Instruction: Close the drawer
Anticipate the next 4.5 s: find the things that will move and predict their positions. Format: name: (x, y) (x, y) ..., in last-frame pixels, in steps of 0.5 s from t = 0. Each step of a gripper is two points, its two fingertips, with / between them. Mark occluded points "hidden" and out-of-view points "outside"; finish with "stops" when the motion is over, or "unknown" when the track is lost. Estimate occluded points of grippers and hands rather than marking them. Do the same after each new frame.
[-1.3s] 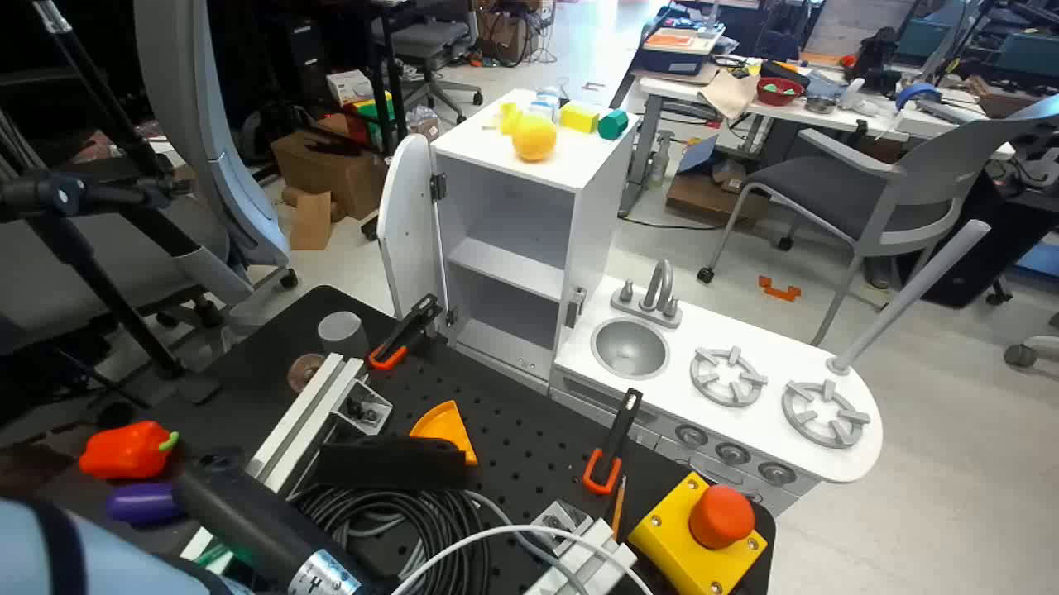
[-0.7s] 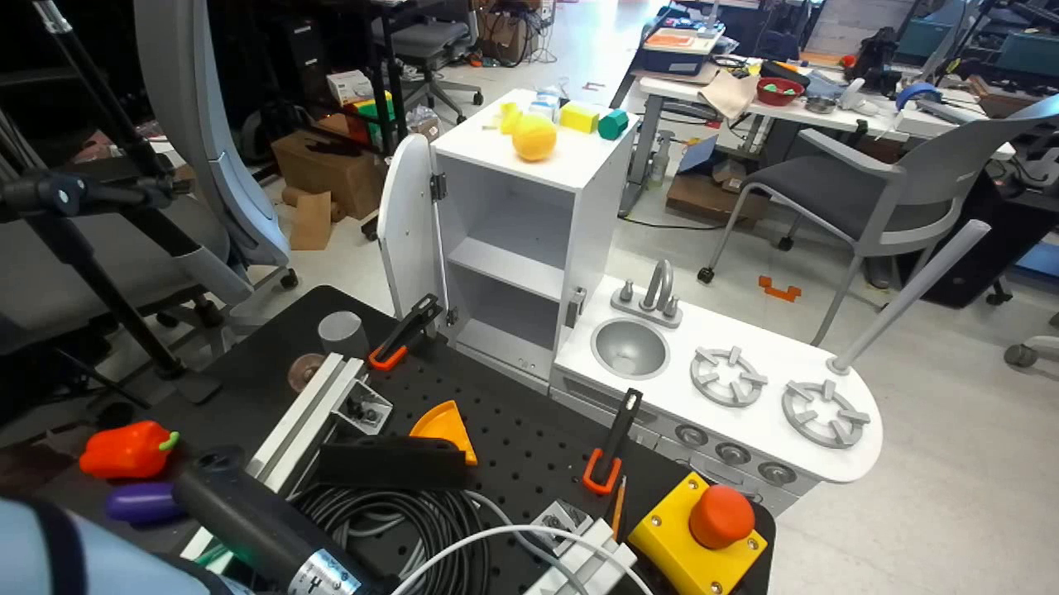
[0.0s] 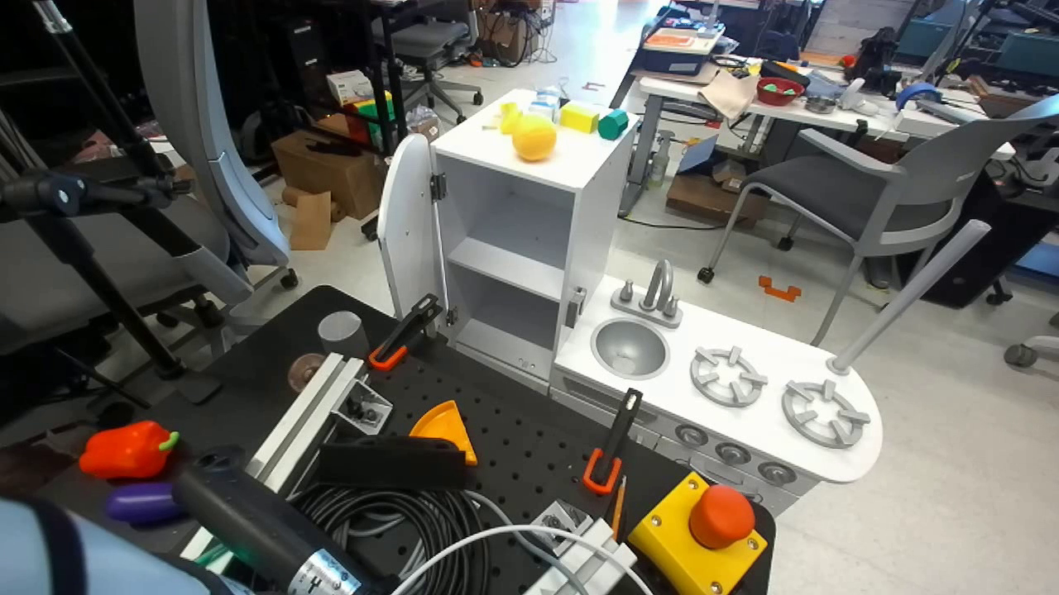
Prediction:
white toy fridge door: (412, 241) (412, 241) (412, 241) (412, 241) (412, 241) (412, 241) (432, 248) (463, 255) (488, 257) (501, 258)
black robot gripper: outside outside outside (359, 63)/(435, 53) (364, 115)/(441, 105) (361, 161)/(437, 155) (392, 155)/(464, 142) (430, 145)/(500, 121) outside outside

